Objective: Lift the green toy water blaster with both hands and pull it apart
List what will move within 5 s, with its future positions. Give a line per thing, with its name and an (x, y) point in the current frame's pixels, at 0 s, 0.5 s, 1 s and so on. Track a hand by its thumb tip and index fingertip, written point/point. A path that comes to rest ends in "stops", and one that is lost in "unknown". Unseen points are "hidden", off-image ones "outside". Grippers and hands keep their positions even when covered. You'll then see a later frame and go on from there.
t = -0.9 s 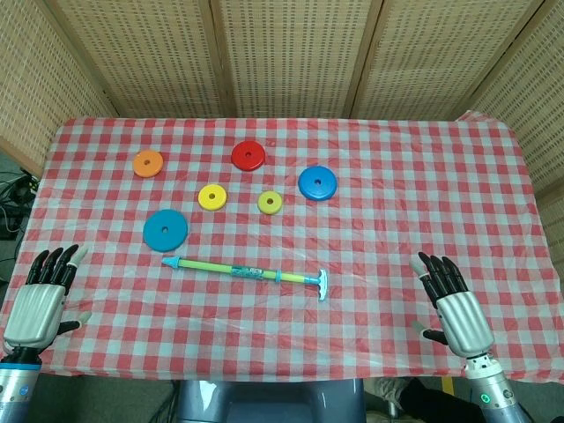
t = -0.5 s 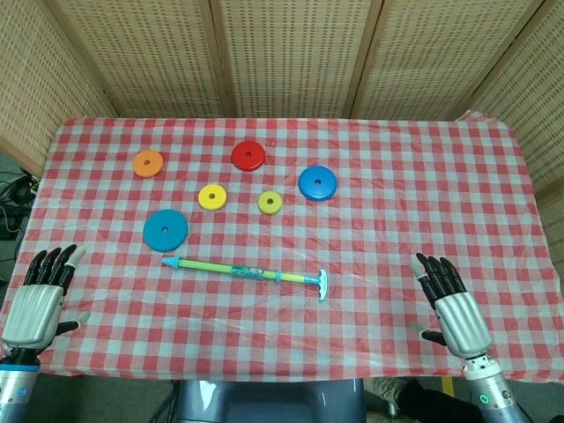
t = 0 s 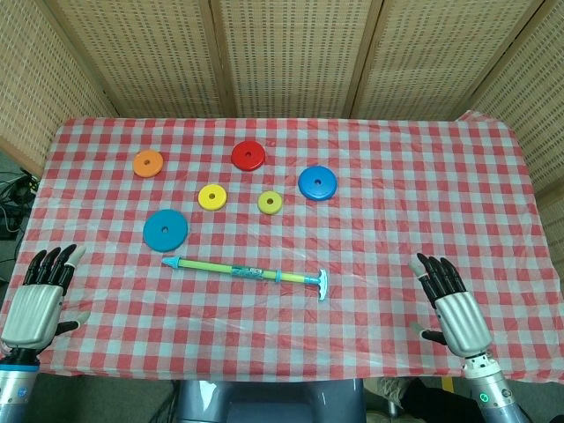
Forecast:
green toy water blaster: (245, 272) (245, 272) (245, 272) (245, 272) (245, 272) (245, 272) (246, 267) (247, 253) (245, 246) (249, 224) (259, 211)
left robot hand: (88, 314)/(84, 248) (85, 311)/(79, 245) (84, 310)/(78, 244) (84, 308)/(78, 241) (89, 308)/(84, 242) (89, 307)/(83, 242) (88, 306)/(82, 240) (88, 304)/(82, 239) (91, 301)/(84, 237) (107, 274)/(104, 219) (143, 231)/(142, 190)
right robot hand: (412, 324)/(410, 263) (394, 307)/(394, 247) (332, 291)/(327, 240) (300, 286)/(297, 253) (302, 283)/(302, 261) (302, 288)/(305, 268) (304, 285)/(305, 270) (307, 277)/(309, 264) (314, 258)/(314, 246) (322, 230)/(321, 218) (332, 218)/(331, 206)

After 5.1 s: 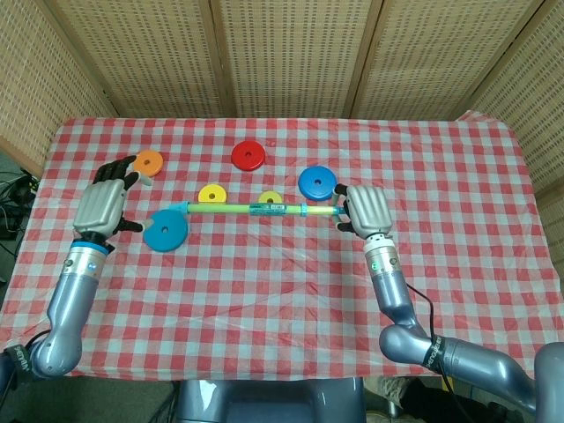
green toy water blaster: (261, 209) (264, 211) (264, 216) (267, 217) (270, 218) (271, 220) (274, 220) (278, 217) (283, 218) (295, 229) (295, 241)
left robot hand: (152, 221)/(151, 183) (184, 218)/(186, 190) (189, 220)/(190, 198) (197, 223)/(198, 203) (200, 225)/(202, 206) (198, 229)/(199, 212) (185, 237)/(185, 221) (166, 241)/(166, 225) (156, 242)/(157, 223) (156, 249)/(159, 217) (155, 252)/(156, 199)
right robot hand: (334, 217)/(333, 204) (338, 219)/(337, 207) (338, 224)/(337, 211) (340, 225)/(339, 213) (342, 227)/(341, 215) (347, 225)/(346, 214) (362, 218)/(362, 206) (389, 209)/(390, 196) (406, 210)/(409, 197) (414, 219)/(420, 200) (410, 228)/(424, 180)

